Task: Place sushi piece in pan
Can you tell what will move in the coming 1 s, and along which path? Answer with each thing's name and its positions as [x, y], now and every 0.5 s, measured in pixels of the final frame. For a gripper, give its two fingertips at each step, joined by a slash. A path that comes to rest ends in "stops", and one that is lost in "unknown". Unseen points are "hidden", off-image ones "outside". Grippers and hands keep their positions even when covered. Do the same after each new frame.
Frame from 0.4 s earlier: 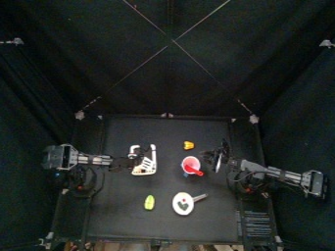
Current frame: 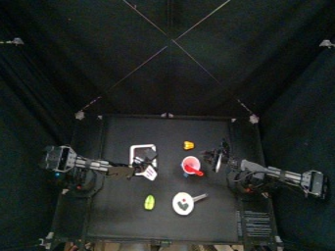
sushi piece: [153, 149] [171, 190] [180, 205]
left gripper: [157, 155]/[155, 152] [174, 193]/[173, 192] [185, 209]/[184, 208]

